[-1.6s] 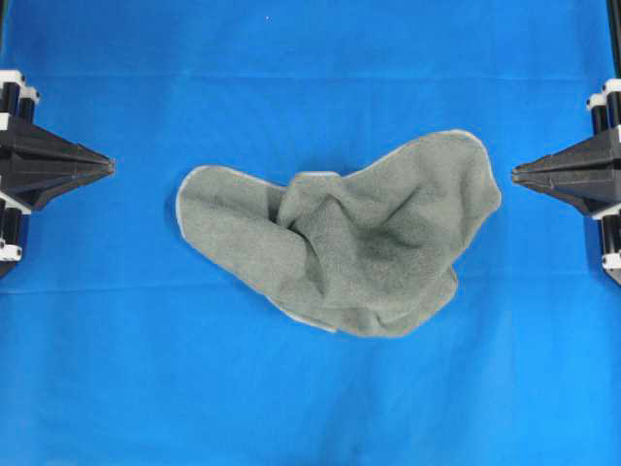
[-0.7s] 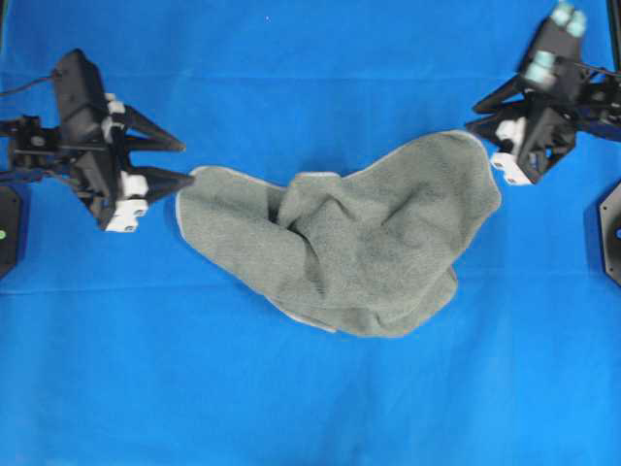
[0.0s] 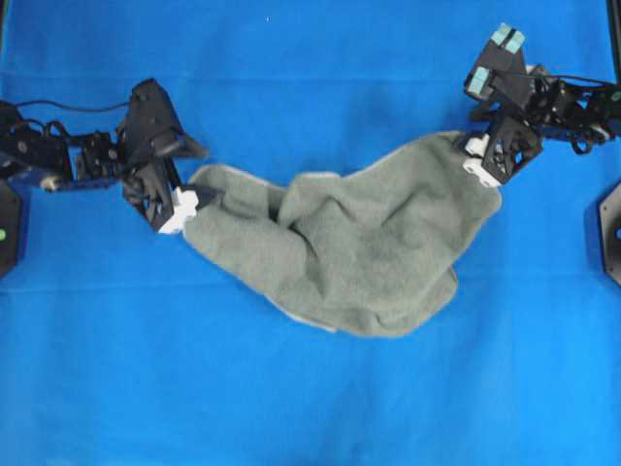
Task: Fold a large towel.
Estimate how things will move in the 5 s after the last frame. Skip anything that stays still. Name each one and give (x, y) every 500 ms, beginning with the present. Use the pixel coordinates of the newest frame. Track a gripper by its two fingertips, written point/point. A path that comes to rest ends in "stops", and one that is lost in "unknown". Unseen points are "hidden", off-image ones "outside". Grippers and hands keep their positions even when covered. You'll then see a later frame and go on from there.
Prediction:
large gray towel: (349, 236) (349, 236) (346, 220) (339, 183) (335, 93) (325, 74) (314, 56) (316, 83) (324, 139) (324, 149) (325, 146)
robot's left gripper: (201, 154)/(222, 203) (208, 170)/(215, 185) (199, 171)/(202, 179) (167, 108)/(171, 116) outside outside outside outside outside outside outside/(153, 2)
robot's right gripper: (447, 153)/(472, 110) (448, 147)/(456, 132) (454, 124)/(462, 109) (506, 81)/(516, 64) outside outside outside outside outside outside outside

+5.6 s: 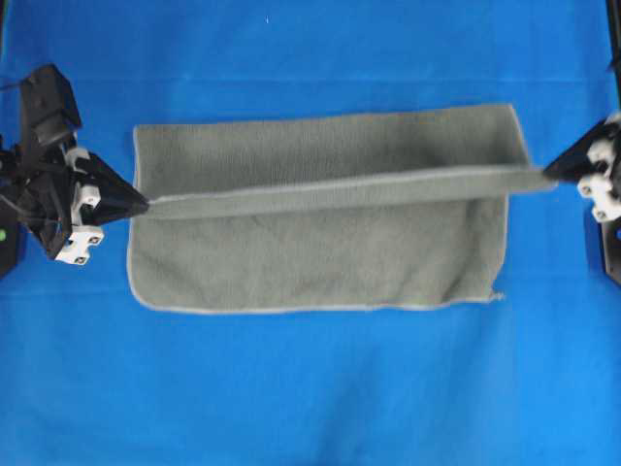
large gray towel: (325, 209) (321, 217) (322, 217) (323, 217) (323, 217) (323, 217) (322, 211) (339, 191) (368, 162) (394, 170) (467, 198)
robot's left gripper: (143, 201)/(145, 209) (139, 266)/(141, 274) (144, 263)/(150, 283) (150, 175)/(164, 226) (156, 121)/(174, 172) (160, 126)/(171, 164) (156, 143)/(158, 152) (143, 147)/(144, 157) (181, 224)/(180, 235) (335, 339)/(332, 352) (515, 402)/(513, 417)
robot's right gripper: (546, 172)/(555, 159) (514, 248)/(519, 234) (500, 267)/(509, 243) (485, 194)/(507, 144) (474, 157)/(502, 113) (474, 147)/(496, 113) (484, 134)/(494, 119) (525, 137)/(531, 117) (530, 55)/(541, 39) outside outside

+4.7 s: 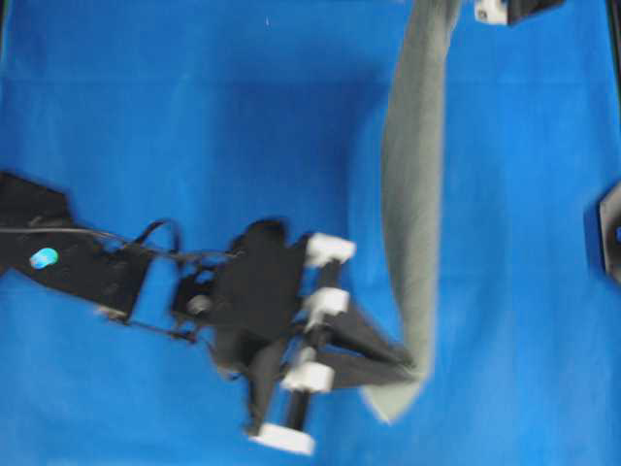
large gray towel: (413, 184) (506, 209) (437, 209) (377, 210) (364, 208) (342, 204) (333, 207) (331, 211) (329, 214) stops
robot's left gripper: (415, 371)/(412, 386) (564, 410)/(563, 425) (466, 377)/(465, 389) (337, 380)/(336, 391) (324, 353)/(324, 365) (308, 312)/(303, 384) (212, 251)/(190, 333) (190, 82)/(205, 146) (205, 35)/(229, 99) (249, 12)/(278, 60) (269, 35)/(289, 68)
robot's right gripper: outside outside outside (319, 8)/outside (305, 17)/outside (312, 37)/outside (384, 86)/(408, 23) (453, 109)/(475, 50) (439, 53)/(473, 7) (398, 60)/(430, 21) (393, 70)/(421, 36)

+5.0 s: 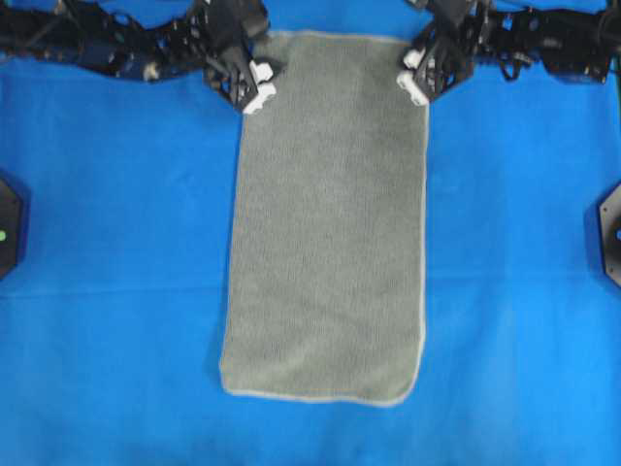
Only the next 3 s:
large gray towel: (328, 217) (329, 209) (331, 181) (333, 186) (332, 212) (331, 235) (330, 254)
robot's left gripper: (269, 35)/(289, 68) (278, 45)/(281, 52) outside (272, 17)/(275, 27) (240, 199)/(239, 209) (246, 289)/(244, 298) (249, 279)/(242, 327)
robot's right gripper: (393, 70)/(421, 36) (398, 59)/(410, 45) outside (430, 21)/(444, 2) (430, 181)/(438, 160) (411, 265)/(416, 244) (404, 291)/(412, 245)

